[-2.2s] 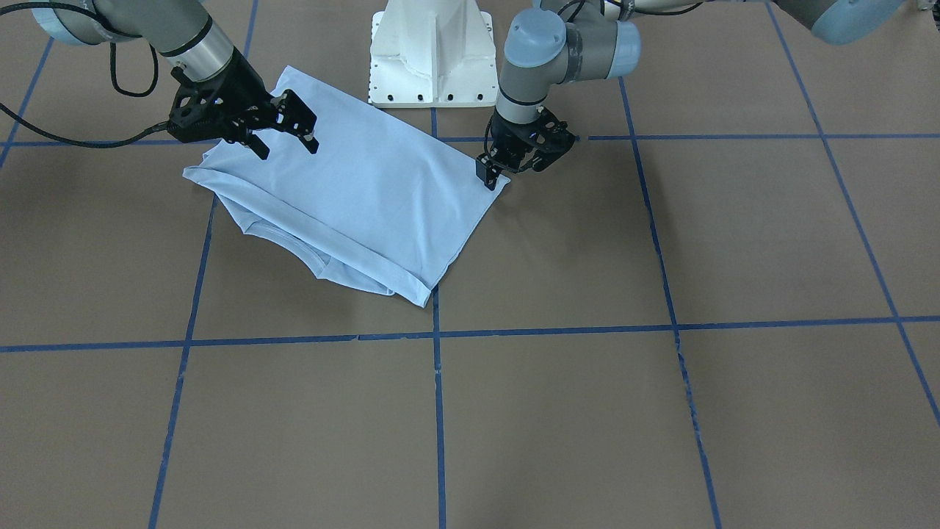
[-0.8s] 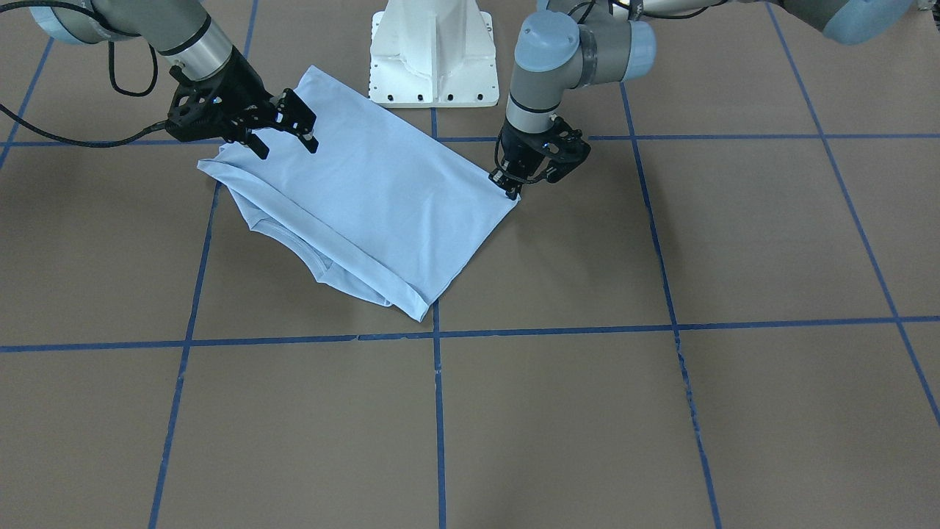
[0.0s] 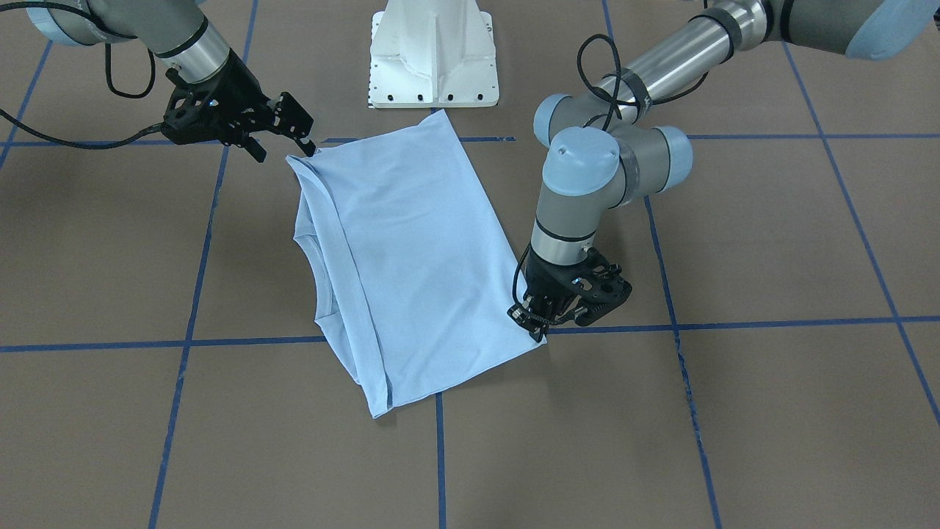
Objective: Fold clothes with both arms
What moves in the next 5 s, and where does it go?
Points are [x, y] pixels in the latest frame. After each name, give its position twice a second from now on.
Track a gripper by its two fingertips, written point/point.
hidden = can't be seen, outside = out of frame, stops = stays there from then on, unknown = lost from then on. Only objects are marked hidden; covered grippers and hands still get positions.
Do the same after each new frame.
light blue shirt: [410, 264] [418, 281] [426, 297] [432, 309] stops
robot's left gripper: [537, 339]/[536, 339] [542, 412]/[541, 413] [516, 429]/[515, 429] [549, 436]/[517, 446] [607, 376]/[555, 391] [616, 321]/[563, 332] [613, 308]/[561, 318] [616, 303]/[564, 312] [613, 299]/[562, 309] [609, 297]/[560, 308] [605, 294]/[556, 306]
robot's right gripper: [312, 154]/[266, 160] [311, 158]/[265, 163] [309, 163]/[263, 167] [314, 178]/[268, 182] [338, 205]/[288, 211] [369, 201]/[316, 217] [384, 201]/[333, 217] [387, 195]/[341, 213] [380, 190]/[348, 205] [371, 186]/[349, 197] [362, 185]/[345, 193]

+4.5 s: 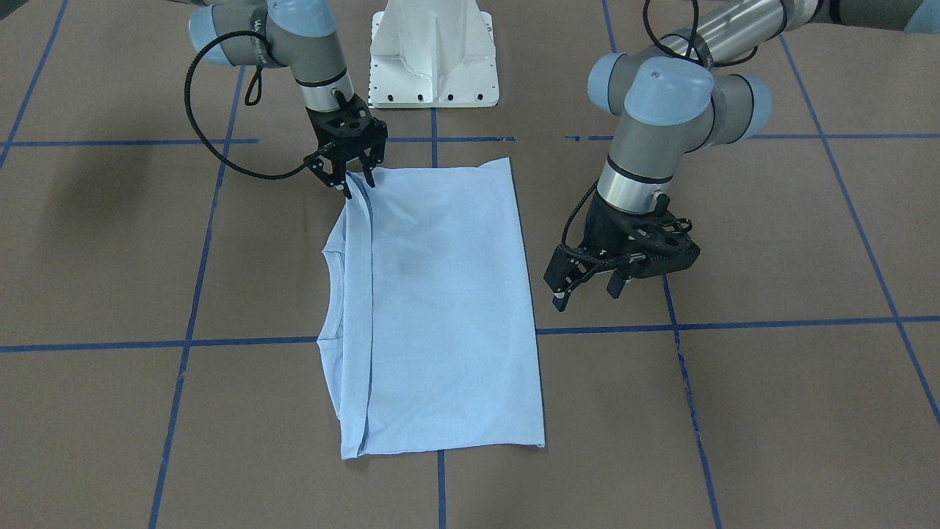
light blue shirt: [435, 309] [435, 309] [435, 309] [435, 309] [435, 309] [433, 308] [430, 305] [426, 303] [415, 298] [402, 292] [402, 292]
robot's left gripper: [610, 297]/[560, 308] [605, 294]/[556, 306] [605, 294]/[556, 306] [604, 294]/[555, 306] [602, 293]/[554, 306] [601, 293]/[553, 306] [597, 291]/[549, 304] [590, 287]/[543, 300] stops
robot's right gripper: [371, 186]/[349, 197] [362, 185]/[345, 193] [363, 181]/[346, 190] [365, 179]/[349, 187] [357, 183]/[357, 183] [356, 182]/[356, 182] [345, 186]/[344, 186] [322, 185]/[321, 185] [293, 170]/[282, 174] [333, 183]/[287, 198] [358, 224]/[308, 238]

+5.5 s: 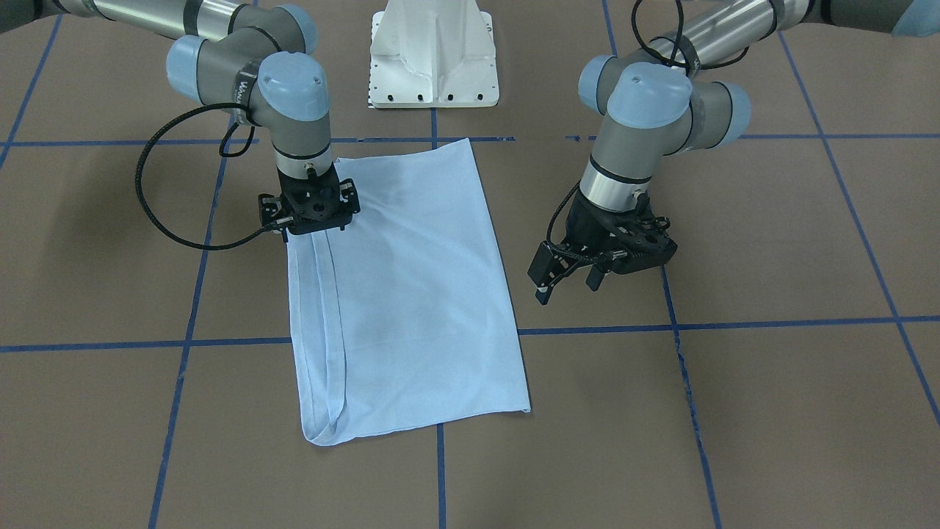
robot's left gripper: [589, 290]/[542, 301] [588, 289]/[541, 301] [587, 289]/[540, 301] [584, 288]/[537, 299] [582, 287]/[535, 298] [580, 286]/[533, 296] [576, 285]/[529, 295] [572, 282]/[524, 292] [568, 280]/[520, 288] stops
robot's right gripper: [336, 227]/[285, 237] [330, 217]/[280, 226] [329, 211]/[280, 219] [323, 211]/[273, 219] [319, 214]/[269, 221] [309, 220]/[259, 226] [280, 231]/[228, 238] [284, 246]/[227, 256] [339, 290]/[284, 305] [331, 320]/[276, 335] [332, 324]/[278, 339]

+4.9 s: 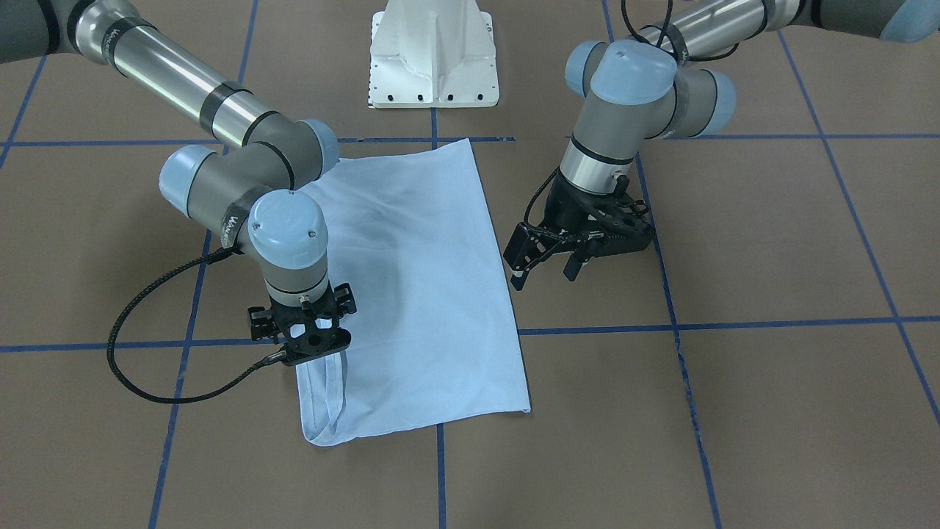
robot's left gripper: [566, 279]/[517, 287] [563, 279]/[514, 286] [560, 277]/[511, 284] [525, 221]/[483, 232] [487, 156]/[454, 173] [477, 129]/[445, 148] [473, 135]/[442, 154] [468, 141]/[445, 155] [465, 149]/[449, 158] [461, 154]/[456, 158] [461, 150]/[460, 150]
robot's right gripper: [333, 323]/[279, 339] [302, 342]/[245, 360] [273, 359]/[213, 380] [305, 323]/[245, 343] [308, 267]/[251, 283] [318, 254]/[261, 269] [317, 256]/[261, 269] [316, 256]/[259, 270] [314, 258]/[258, 271] [313, 258]/[257, 271] [323, 252]/[268, 261]

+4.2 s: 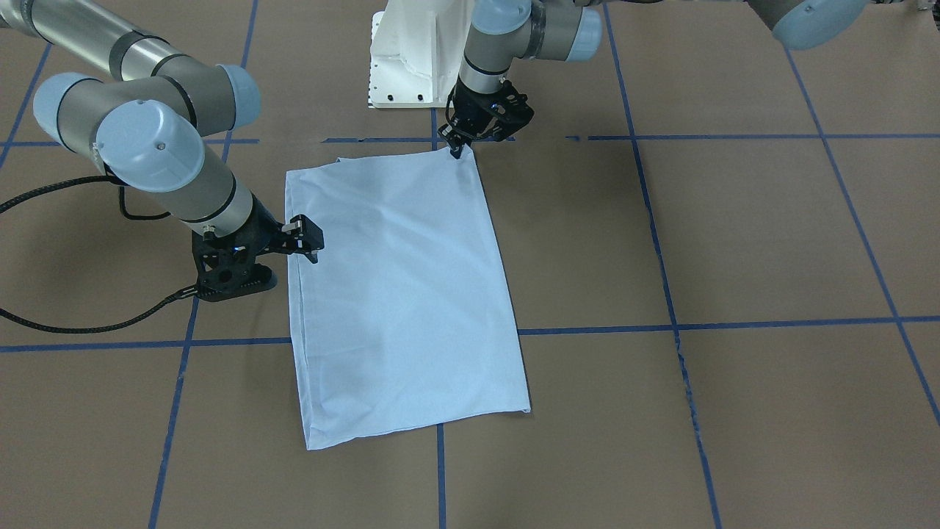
light blue shirt: [402, 292] [403, 291] [404, 289] [405, 288] [405, 287] [405, 286] [404, 284] [403, 283] [402, 281] [400, 279] [402, 268]
robot's left gripper: [462, 153]/[454, 158] [459, 155]/[458, 156] [462, 143]/[461, 144] [464, 141]/[463, 141] stops
robot's right gripper: [313, 258]/[257, 271] [314, 257]/[258, 270] [341, 239]/[287, 243] [374, 199]/[326, 191] [357, 184]/[313, 171] [339, 184]/[296, 170] [333, 184]/[290, 170] [335, 183]/[293, 169] [330, 180]/[309, 173] [326, 178]/[324, 177] [338, 176]/[336, 176]

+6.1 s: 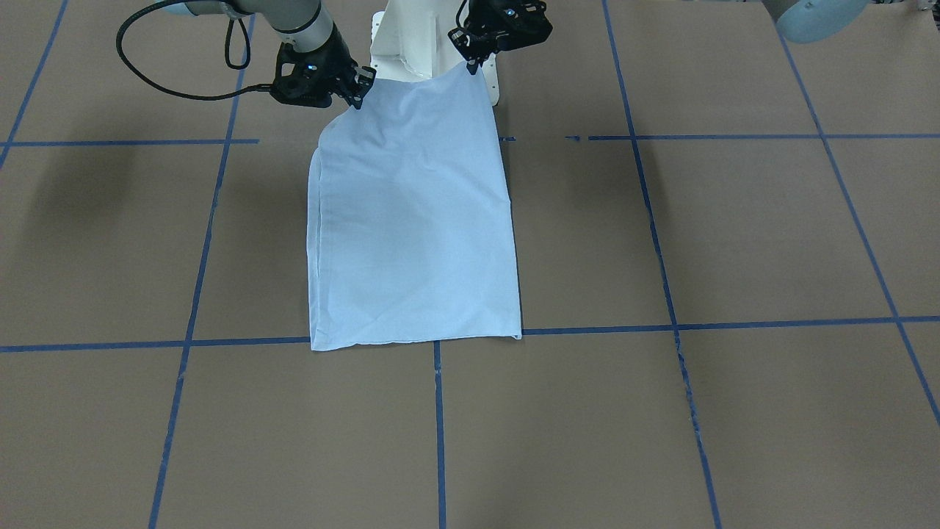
light blue shirt: [413, 217] [413, 223] [413, 242] [413, 262] [413, 282] stops
robot's left gripper: [473, 74]/[471, 75] [480, 97]/[478, 97] [488, 152]/[487, 152] [498, 228]/[496, 229] [534, 327]/[517, 335] [571, 328]/[524, 346] [610, 299]/[563, 312] [626, 293]/[579, 305] stops
robot's right gripper: [358, 106]/[356, 106] [347, 137]/[345, 137] [350, 198]/[348, 197] [351, 258]/[349, 258] [344, 337]/[324, 328] [367, 351]/[315, 331] [408, 286]/[356, 269] [434, 270]/[383, 258] [431, 291]/[380, 283] [412, 314]/[360, 306] [383, 358]/[328, 352]

